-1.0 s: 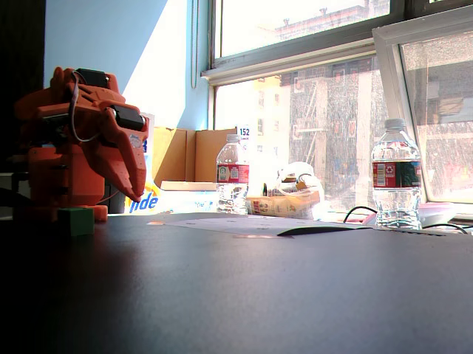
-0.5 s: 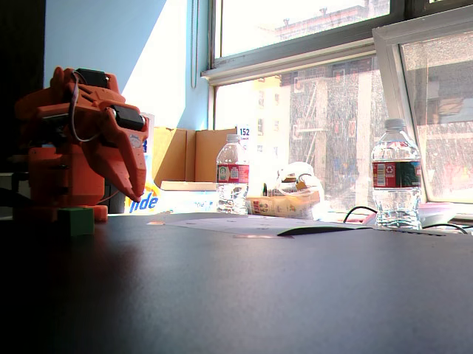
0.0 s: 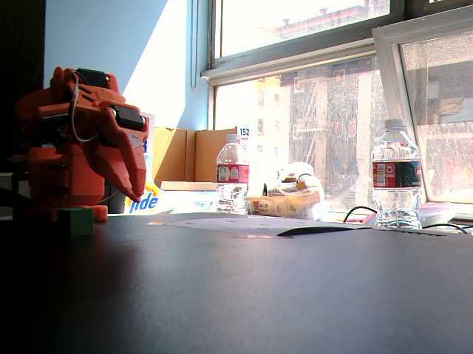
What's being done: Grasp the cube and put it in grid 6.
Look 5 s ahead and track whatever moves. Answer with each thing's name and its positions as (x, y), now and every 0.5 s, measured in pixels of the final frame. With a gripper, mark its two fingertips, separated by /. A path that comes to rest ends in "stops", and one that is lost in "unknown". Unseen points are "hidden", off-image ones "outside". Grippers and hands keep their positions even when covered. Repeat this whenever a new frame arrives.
green cube: (76, 221) (76, 221) (76, 221) (76, 221) (76, 221) (76, 221) (76, 221) (74, 220) (107, 205) (164, 180) (222, 156)
orange robot gripper: (138, 201)/(141, 195) (137, 203)/(140, 196) (134, 205)/(137, 199) (114, 214)/(118, 209) (91, 206)/(94, 203) (82, 206)/(87, 201) (77, 214)/(83, 209) (72, 218)/(76, 218) (103, 204)/(109, 205) (156, 180)/(171, 180) (209, 156)/(233, 155)

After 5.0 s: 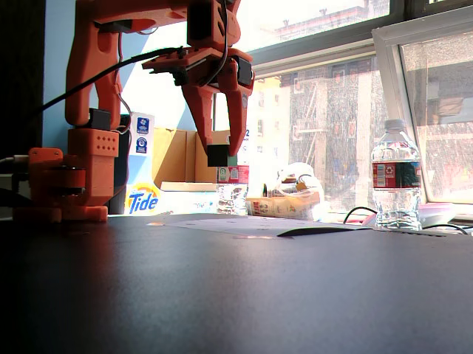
green cube: (222, 156) (234, 197) (234, 212) (233, 217) stops
orange robot gripper: (209, 156)/(233, 155) (222, 198)/(245, 198) (222, 209)/(245, 213) (211, 207)/(253, 215) (192, 139)/(225, 134) (117, 120)/(120, 114) (111, 177)/(114, 172) (116, 202)/(119, 197) (122, 209)/(124, 204) (128, 211)/(131, 205) (133, 210)/(136, 203)

